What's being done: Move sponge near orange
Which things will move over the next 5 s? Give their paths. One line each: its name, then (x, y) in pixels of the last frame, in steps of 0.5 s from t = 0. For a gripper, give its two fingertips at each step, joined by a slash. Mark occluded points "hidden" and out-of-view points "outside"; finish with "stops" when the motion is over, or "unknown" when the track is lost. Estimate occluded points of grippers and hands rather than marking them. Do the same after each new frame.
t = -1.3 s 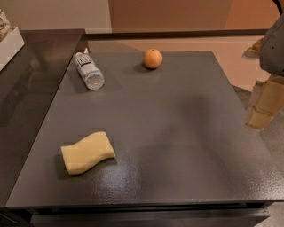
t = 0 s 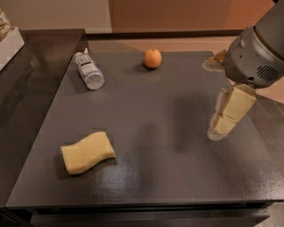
yellow sponge: (87, 153) (87, 153) (87, 153) (87, 153) (87, 153) (87, 152) (87, 149) (86, 146) (101, 131) (125, 111) (139, 97)
robot gripper: (214, 137)/(204, 66) (184, 151)/(173, 74) (154, 166)/(144, 86) (134, 179)/(127, 99) (119, 184)/(115, 108) (108, 182)/(108, 115) (102, 171)/(104, 120) (96, 159)/(100, 126) (108, 141)/(113, 117) (129, 120)/(135, 102) (143, 106)/(148, 91)

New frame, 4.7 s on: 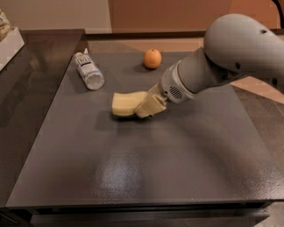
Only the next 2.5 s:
yellow sponge: (132, 104) (143, 93) (153, 82) (160, 75) (161, 76) (161, 78)
robot gripper: (136, 113)/(142, 97) (146, 102)/(151, 88) (156, 91)/(160, 78) (163, 84)/(167, 72) (164, 85)/(167, 73) (160, 89)/(168, 71)

